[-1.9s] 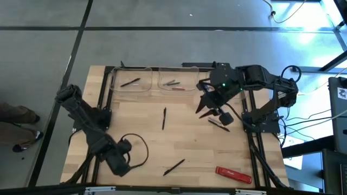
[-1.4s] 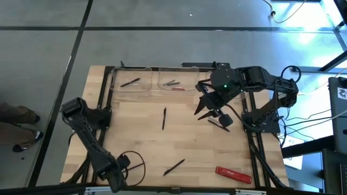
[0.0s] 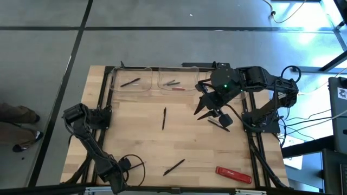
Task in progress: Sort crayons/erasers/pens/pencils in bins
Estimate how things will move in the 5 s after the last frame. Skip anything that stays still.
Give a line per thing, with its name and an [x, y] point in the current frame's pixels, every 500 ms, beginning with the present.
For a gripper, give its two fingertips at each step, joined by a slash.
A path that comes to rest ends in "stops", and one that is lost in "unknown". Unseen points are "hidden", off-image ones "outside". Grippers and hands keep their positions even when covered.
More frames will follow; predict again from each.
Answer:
dark pencil with red eraser: [136, 166] [136, 164] [136, 161] [145, 140] [158, 114] [167, 99] [169, 94] [169, 92] [169, 91] [169, 91] [179, 81]
robot's left gripper: [116, 175]/[117, 177] [116, 174]/[117, 176] [118, 173]/[118, 174] [131, 154]/[131, 154] [149, 123]/[149, 123] [161, 107]/[161, 107] [163, 102]/[163, 102] [163, 100]/[163, 100] [163, 98]/[163, 99] [162, 96]/[164, 99] [159, 95]/[161, 98]
robot's right gripper: [198, 120]/[194, 115] [198, 120]/[194, 115] [197, 120]/[194, 115] [200, 114]/[197, 109] [200, 106]/[198, 102] [180, 103]/[178, 98] [169, 96]/[168, 92] [166, 93]/[166, 88] [166, 91]/[166, 90] [166, 91]/[166, 90] [188, 76]/[188, 75]

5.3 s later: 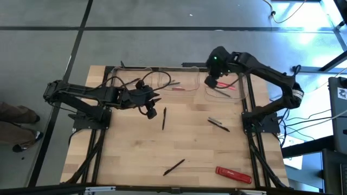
robot's left gripper: [160, 95]/[161, 98] [164, 94]/[165, 97] [164, 94]/[165, 97] [164, 94]/[165, 97] [160, 94]/[161, 96] [163, 99]/[165, 100] [163, 110]/[166, 111] stops
robot's right gripper: [208, 73]/[209, 72] [219, 80]/[220, 80] [224, 84]/[225, 83] [224, 85]/[225, 83] [222, 77]/[225, 73] [212, 78]/[213, 73] [211, 91]/[211, 85] stops

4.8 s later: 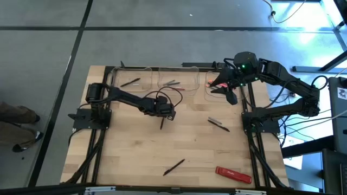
black pen: [163, 119] [162, 118] [161, 119] [156, 107] [153, 93] [152, 93] [152, 93] [152, 93] hidden [152, 93] [152, 93]
robot's left gripper: [164, 110]/[166, 111] [164, 111]/[166, 112] [165, 112]/[166, 113] [164, 103]/[164, 103] [145, 79]/[145, 79] [150, 90]/[150, 90] [150, 103]/[150, 103] [150, 104]/[150, 104] [148, 100]/[150, 102] [147, 104]/[149, 105] [146, 99]/[149, 100]

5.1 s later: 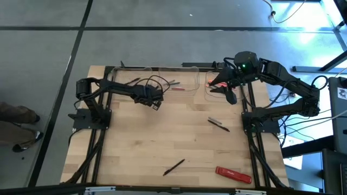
black pen: [152, 93] [152, 93] [152, 93] [152, 93] [152, 93] [152, 93] [152, 92] hidden hidden [159, 116] [159, 116]
robot's left gripper: [147, 99]/[149, 101] [147, 101]/[150, 103] [148, 100]/[150, 101] [147, 99]/[150, 100] [145, 99]/[148, 101] [147, 99]/[148, 100] [148, 100]/[148, 100] [151, 105]/[151, 105] [152, 117]/[152, 117] [150, 121]/[150, 122] [150, 122]/[150, 122]

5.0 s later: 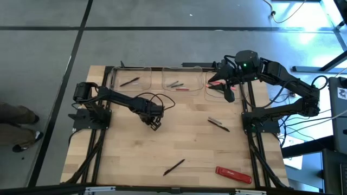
black pen: [159, 116] [159, 116] [159, 116] [159, 116] [159, 116] [159, 116] [160, 116] [159, 114] [159, 115] [158, 113] [151, 106]
robot's left gripper: [150, 122]/[150, 122] [151, 117]/[151, 117] [156, 112]/[156, 112] [159, 109]/[159, 109] [158, 108]/[160, 110] [162, 109]/[164, 111] [163, 110]/[165, 112] [164, 110]/[165, 112] [164, 111]/[164, 111] [163, 111]/[164, 111] [160, 102]/[160, 102]
robot's right gripper: [208, 87]/[208, 82] [208, 88]/[208, 82] [208, 88]/[208, 82] [208, 88]/[208, 82] [209, 92]/[208, 86] [211, 96]/[209, 90] stops

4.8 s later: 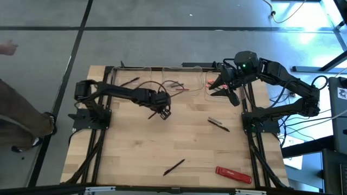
black pen: [157, 112] [143, 96] [130, 80] [129, 80] [132, 83] [136, 86] stops
robot's left gripper: [163, 108]/[163, 108] [150, 88]/[150, 88] [135, 74]/[136, 74] [136, 75]/[136, 76] [138, 81]/[138, 81] [139, 79]/[140, 81] [143, 79]/[145, 81] [150, 99]/[151, 102] [150, 107]/[151, 109] [151, 111]/[151, 113] [151, 111]/[151, 113]
robot's right gripper: [210, 95]/[209, 89] [210, 95]/[209, 89] [210, 95]/[209, 89] [210, 95]/[209, 89] [210, 95]/[209, 89] [210, 95]/[209, 89] [212, 94]/[211, 89] [216, 116]/[216, 111] [225, 127]/[228, 123] [225, 128]/[228, 125] [225, 130]/[228, 126]

